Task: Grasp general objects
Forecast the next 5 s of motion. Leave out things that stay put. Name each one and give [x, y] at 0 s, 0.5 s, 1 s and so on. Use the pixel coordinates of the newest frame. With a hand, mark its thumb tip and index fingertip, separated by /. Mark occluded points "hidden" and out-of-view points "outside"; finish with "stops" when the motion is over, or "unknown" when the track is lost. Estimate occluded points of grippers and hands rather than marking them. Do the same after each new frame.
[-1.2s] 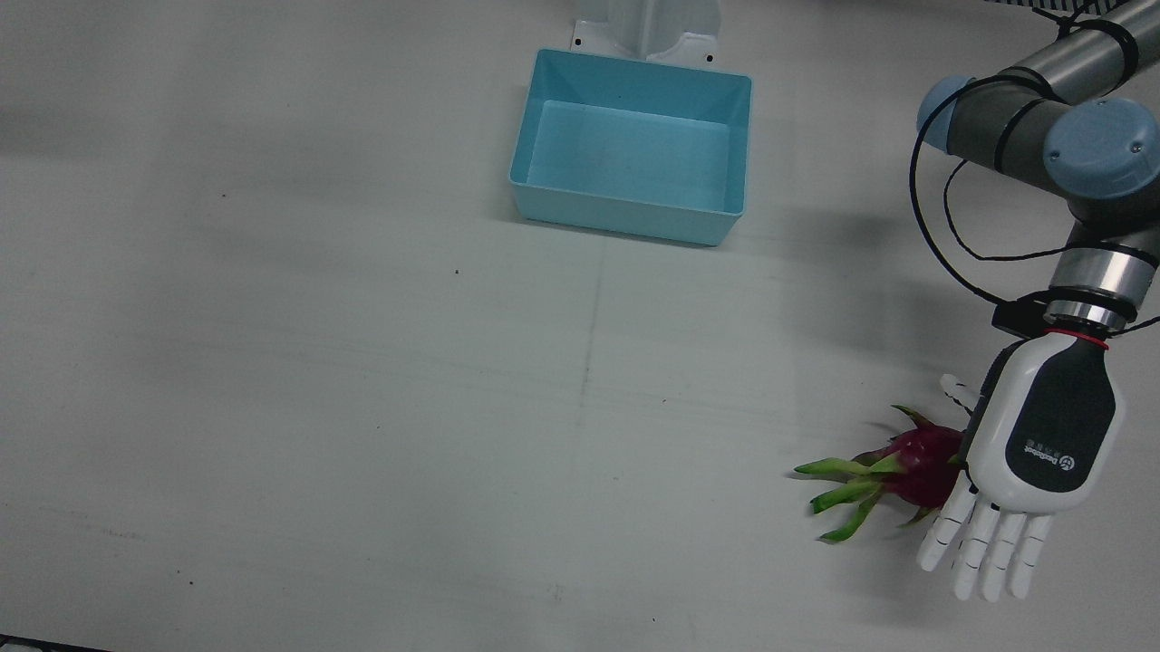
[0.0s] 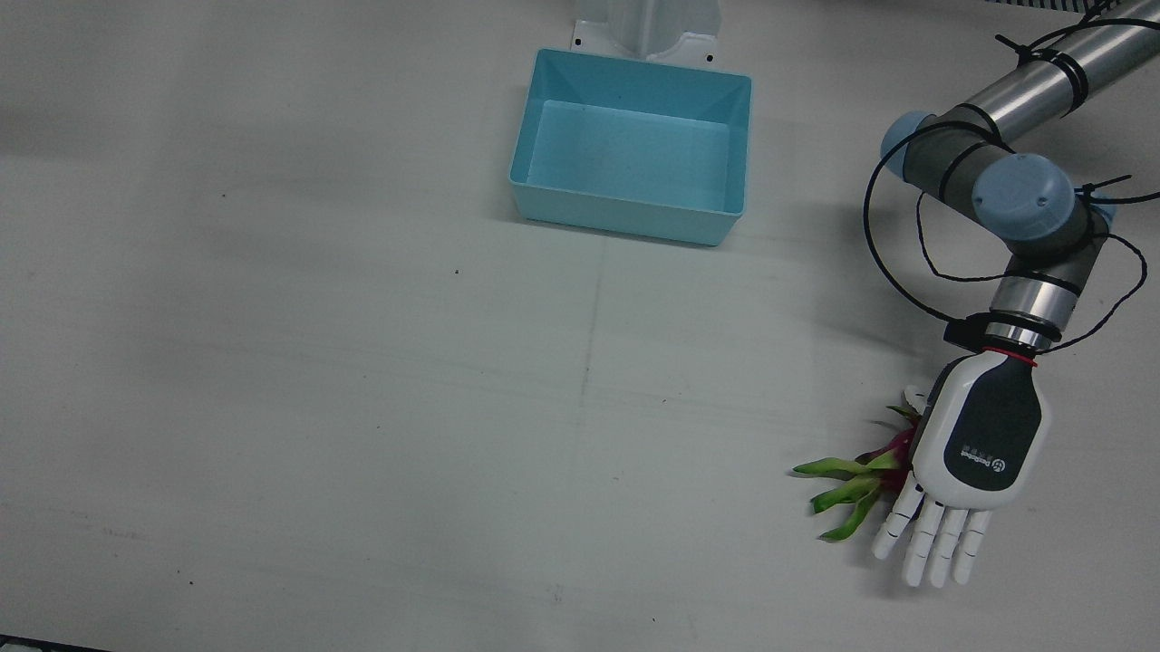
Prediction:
dragon fruit: [912, 469] [912, 469] [910, 468] [858, 429] [763, 357] [661, 256] [547, 95] [547, 93] [568, 119] [589, 146] [618, 136]
five-fingered robot hand: [910, 391]/[879, 554] [908, 391]/[874, 520] [903, 390]/[884, 504] [857, 356]/[833, 458] [776, 295]/[732, 386] [673, 204]/[621, 281] [525, 51]/[491, 108] [522, 48]/[491, 100] [545, 72]/[515, 121] [568, 97]/[539, 143] [600, 86]/[568, 128]

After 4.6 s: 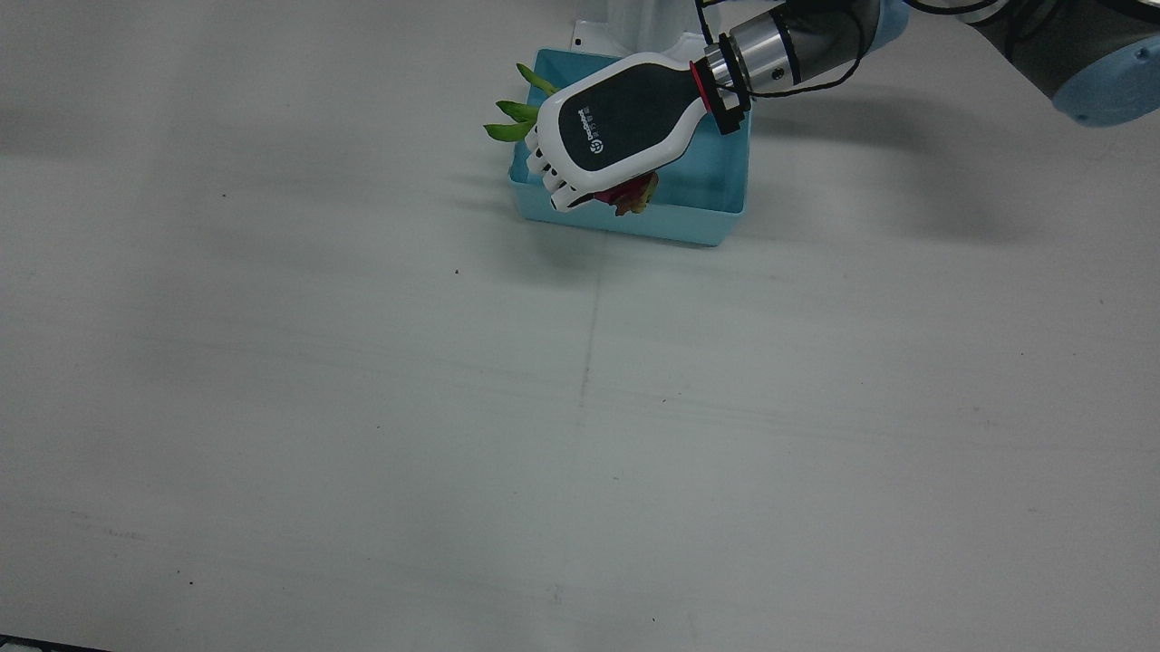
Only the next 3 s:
dragon fruit: [591, 149] [621, 135] [651, 120] [650, 83] [651, 68] [656, 101] [660, 123]
five-fingered robot hand: [571, 100]/[542, 145] [603, 84]/[571, 126] [634, 68]/[600, 107] [637, 36]/[592, 70] [646, 18]/[578, 53] [671, 30]/[550, 86] [687, 38]/[531, 107]

